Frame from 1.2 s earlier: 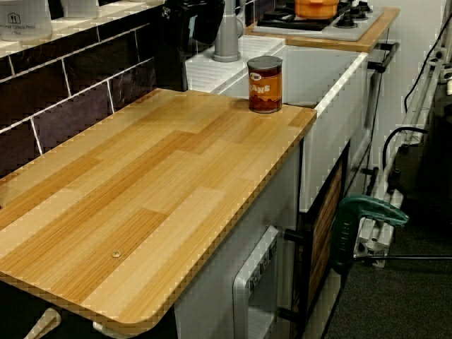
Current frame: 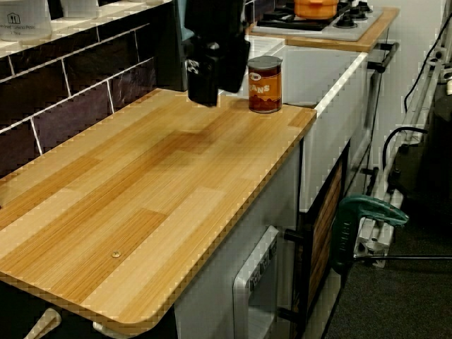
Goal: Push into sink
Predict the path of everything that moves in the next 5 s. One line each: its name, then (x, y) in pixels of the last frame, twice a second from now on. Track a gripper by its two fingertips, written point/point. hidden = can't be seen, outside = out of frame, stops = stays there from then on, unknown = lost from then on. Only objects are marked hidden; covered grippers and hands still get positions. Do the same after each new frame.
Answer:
black robot gripper: (206, 105)/(230, 91) (217, 127)/(244, 114) (226, 120)/(254, 108) (235, 112)/(264, 102) (241, 109)/(271, 99) (242, 109)/(274, 99) (240, 105)/(273, 95) (239, 102)/(273, 92) (241, 100)/(274, 91) (243, 99)/(275, 90) (244, 97)/(276, 89)

